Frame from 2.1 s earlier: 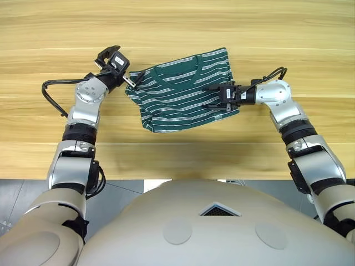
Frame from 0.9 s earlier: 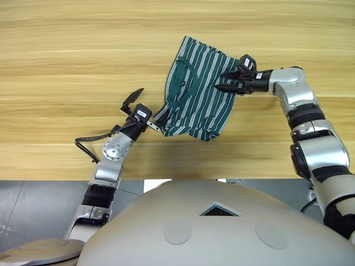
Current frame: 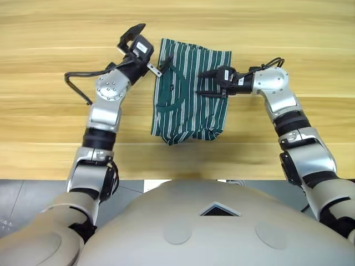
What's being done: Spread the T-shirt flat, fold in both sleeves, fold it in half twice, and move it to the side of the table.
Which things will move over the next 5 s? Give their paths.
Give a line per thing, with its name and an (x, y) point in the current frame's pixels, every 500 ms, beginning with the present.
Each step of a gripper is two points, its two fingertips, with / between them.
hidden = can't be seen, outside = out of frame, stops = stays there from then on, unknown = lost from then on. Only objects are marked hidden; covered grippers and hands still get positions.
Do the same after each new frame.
left gripper: (145, 24)/(172, 56) (175, 37)/(193, 65) (171, 37)/(190, 65) (170, 37)/(189, 64) (177, 23)/(198, 53) (172, 29)/(191, 63) (129, 92)/(138, 122) (168, 101)/(166, 132) (174, 106)/(169, 130) (172, 120)/(168, 127) (165, 122)/(164, 126)
right gripper: (197, 75)/(196, 92) (220, 95)/(217, 112) (208, 105)/(207, 120) (223, 111)/(222, 126) (225, 106)/(223, 122) (229, 93)/(226, 111) (235, 91)/(234, 113) (222, 101)/(224, 123) (221, 110)/(222, 119) (221, 114)/(223, 119) (221, 119)/(223, 125)

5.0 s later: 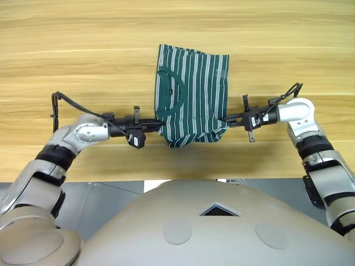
green striped T-shirt: (192, 96) (195, 105) (195, 93) (195, 90) (196, 87) (196, 81) (196, 75) (196, 75) (196, 75) (198, 72) (211, 55)
left gripper: (165, 122)/(164, 126) (158, 127)/(158, 132) (163, 95)/(163, 100) (166, 86)/(167, 95) (162, 77)/(165, 89) (151, 70)/(157, 77) (140, 63)/(150, 66) (131, 51)/(148, 60) (121, 43)/(141, 55) (125, 47)/(145, 58) (129, 48)/(148, 60)
right gripper: (221, 119)/(223, 125) (235, 121)/(236, 128) (233, 96)/(234, 104) (226, 86)/(227, 94) (227, 77)/(226, 87) (230, 66)/(227, 75) (233, 55)/(227, 63) (234, 57)/(228, 69) (206, 75)/(204, 90) (199, 69)/(194, 81) (214, 52)/(205, 62)

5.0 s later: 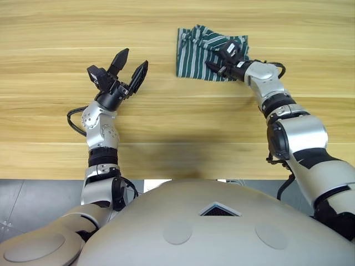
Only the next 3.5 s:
green striped T-shirt: (211, 55) (284, 53) (284, 52) (283, 52) (286, 53) (294, 57) stops
left gripper: (129, 48)/(148, 60) (124, 56)/(143, 68) (128, 60)/(146, 74) (127, 62)/(147, 76) (126, 62)/(145, 76) (122, 60)/(142, 74) (108, 49)/(131, 60) (58, 29)/(90, 32)
right gripper: (214, 52)/(205, 62) (292, 45)/(277, 51) (279, 29)/(263, 32) (296, 38)/(279, 46) (305, 48)/(289, 51) (316, 56)/(299, 58) (333, 45)/(314, 46) (303, 16)/(284, 19)

